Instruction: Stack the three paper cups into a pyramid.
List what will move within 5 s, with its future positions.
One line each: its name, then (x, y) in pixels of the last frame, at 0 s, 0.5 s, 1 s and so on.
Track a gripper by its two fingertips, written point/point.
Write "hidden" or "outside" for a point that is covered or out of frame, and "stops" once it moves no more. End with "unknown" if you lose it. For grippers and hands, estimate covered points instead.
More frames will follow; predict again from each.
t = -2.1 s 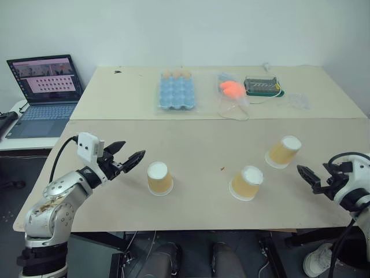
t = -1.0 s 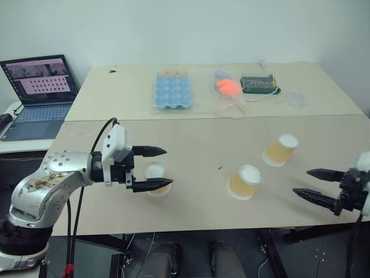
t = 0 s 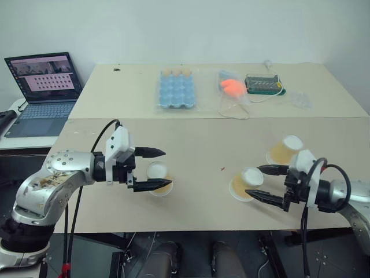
yellow paper cup: (246, 184) (244, 182) (233, 171) (206, 160) (196, 158) (195, 158) (198, 158) stops
yellow paper cup: (284, 152) (284, 152) (282, 152) (281, 151) stops
left gripper: (166, 153)/(172, 181) (166, 152)/(173, 180) (166, 152)/(173, 180) (169, 153)/(176, 181) (168, 155)/(176, 183) (170, 155)/(177, 183) (173, 155)/(179, 183) (175, 154)/(181, 182) stops
right gripper: (257, 167)/(245, 191) (246, 164)/(235, 183) (235, 153)/(227, 170) (201, 142)/(200, 162) (190, 142)/(189, 163) (216, 141)/(210, 158) (264, 142)/(247, 151) (300, 141)/(275, 144) (294, 136)/(269, 139) (308, 136)/(281, 137) (303, 154)/(277, 155)

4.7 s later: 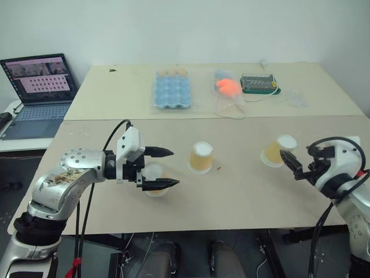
yellow paper cup: (201, 158) (201, 158) (201, 158) (199, 158) (198, 158) (196, 157) (193, 157) (191, 156) (192, 156) (194, 156) (196, 156)
yellow paper cup: (279, 151) (279, 151) (278, 150) (276, 148) (253, 150) (232, 153) (220, 155) (217, 157) (217, 158) (219, 158) (221, 158)
left gripper: (174, 153)/(180, 181) (175, 152)/(180, 180) (173, 151)/(179, 179) (171, 151)/(178, 178) (171, 150)/(179, 177) (169, 149)/(177, 177) (166, 149)/(174, 177) (164, 148)/(173, 176) (155, 151)/(167, 175) (129, 157)/(151, 173) (113, 164)/(141, 174)
right gripper: (307, 148)/(280, 150) (300, 158)/(275, 158) (294, 143)/(270, 144) (288, 137)/(267, 138) (261, 136)/(244, 146) (236, 137)/(223, 153) (222, 140)/(212, 157) (219, 142)/(208, 162) (222, 139)/(212, 161) (236, 133)/(224, 156) (249, 133)/(235, 156)

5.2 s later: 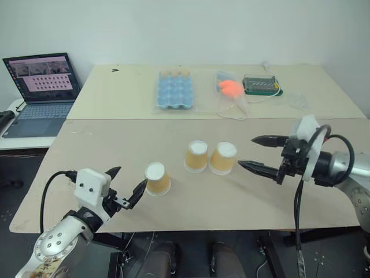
yellow paper cup: (157, 179) (160, 175) (160, 175) (170, 150) (184, 119) (211, 108) (214, 119) (216, 131) (215, 135) stops
left gripper: (121, 167)/(147, 178) (140, 164)/(161, 179) (153, 158)/(172, 174) (166, 131)/(183, 149) (180, 99)/(196, 120) (208, 89)/(223, 107) (213, 100)/(226, 117) (219, 113)/(228, 132) (223, 114)/(228, 134) (222, 81)/(228, 100) (214, 38)/(224, 57)
right gripper: (251, 140)/(238, 162) (259, 155)/(248, 178) (253, 159)/(243, 185) (252, 158)/(243, 183) (252, 156)/(242, 181) (254, 159)/(242, 182) (259, 162)/(245, 185) (260, 162)/(245, 185) (260, 162)/(245, 185) (259, 159)/(244, 182) (257, 155)/(243, 178)

